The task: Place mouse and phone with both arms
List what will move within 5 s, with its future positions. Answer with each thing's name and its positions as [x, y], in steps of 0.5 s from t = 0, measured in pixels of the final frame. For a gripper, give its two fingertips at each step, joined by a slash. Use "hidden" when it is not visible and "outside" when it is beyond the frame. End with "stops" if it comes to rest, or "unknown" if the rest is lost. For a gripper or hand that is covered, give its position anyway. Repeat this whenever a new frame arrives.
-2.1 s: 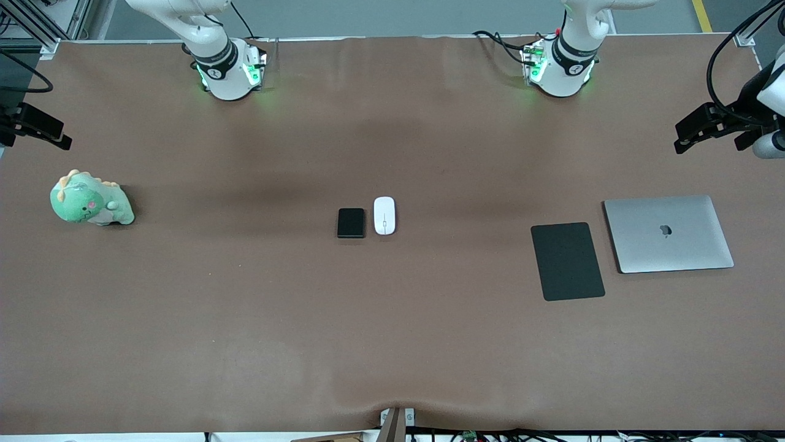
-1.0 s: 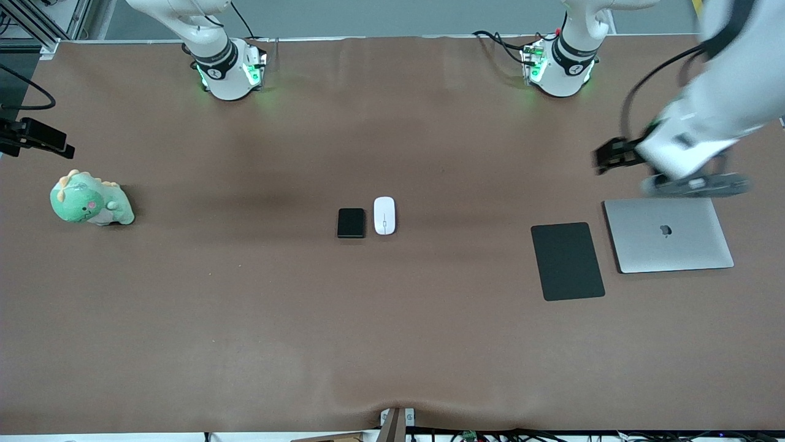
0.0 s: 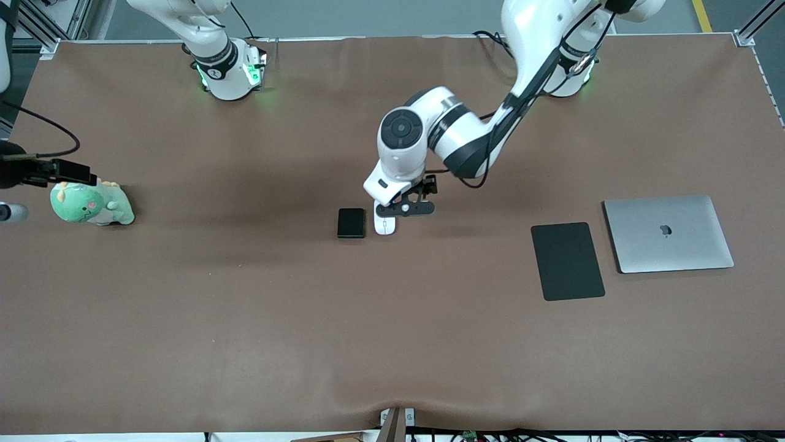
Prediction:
white computer mouse: [384, 215] [384, 215] [384, 215] [387, 219] [418, 241] [479, 265] [529, 276] [559, 275] [586, 270] [614, 266] [600, 263]
robot's left gripper: [387, 197]/[421, 196] [372, 206]/[404, 205] [372, 209]/[401, 206] [375, 211]/[398, 209] [390, 228]/[411, 225] [468, 260]/[491, 255] [505, 265]/[529, 259] [548, 272]/[571, 262] [572, 267]/[593, 257] [600, 261]/[621, 254] [594, 257]/[615, 252]
robot's right gripper: [49, 183]/[95, 181] [83, 199]/[123, 198] [142, 204]/[182, 205] [170, 205]/[209, 206] [214, 211]/[251, 212] [259, 217]/[295, 217] [294, 223]/[328, 223] [326, 231]/[357, 233] [335, 228]/[366, 230] stops

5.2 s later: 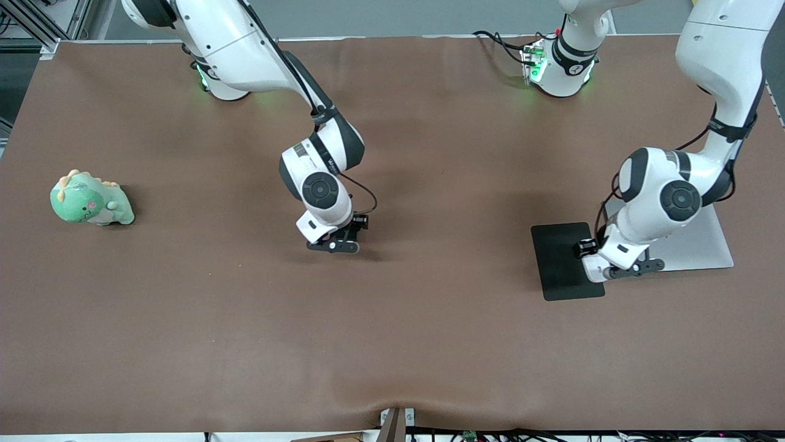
white computer mouse: [592, 262] [582, 263] [571, 264] stops
small black phone: [346, 228] [305, 236] [264, 243] [223, 234] [192, 225] [181, 219] stops
robot's left gripper: [580, 256]/[601, 252] [565, 255]/[586, 256] [559, 257]/[579, 258] [555, 257]/[583, 257] [575, 266]/[610, 266] [634, 256]/[679, 252] [659, 238]/[705, 233] [676, 199]/[727, 193] [657, 174]/[710, 170] [648, 173]/[701, 170] [670, 155]/[725, 150]
robot's right gripper: [333, 225]/[358, 226] [294, 235]/[321, 240] [251, 240]/[278, 245] [212, 234]/[238, 237] [181, 223]/[206, 227] [166, 218]/[191, 221] [171, 213]/[194, 216] [162, 215]/[191, 219] [146, 245]/[177, 247] [121, 273]/[157, 274] [89, 281]/[131, 280]

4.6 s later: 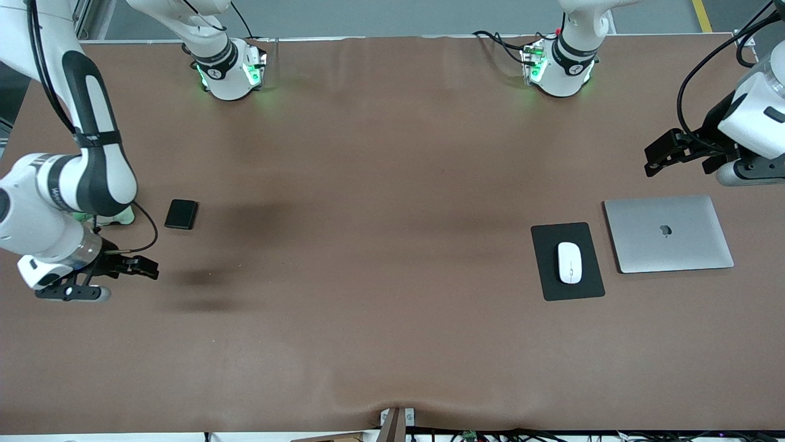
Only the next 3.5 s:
robot's left gripper: [649, 172]/[702, 169] [671, 152]/[726, 147] stops
robot's right gripper: [118, 275]/[155, 276] [85, 280]/[128, 278] [51, 234]/[99, 231] [2, 169]/[57, 166] [2, 137]/[55, 137] [12, 137]/[62, 137] stops

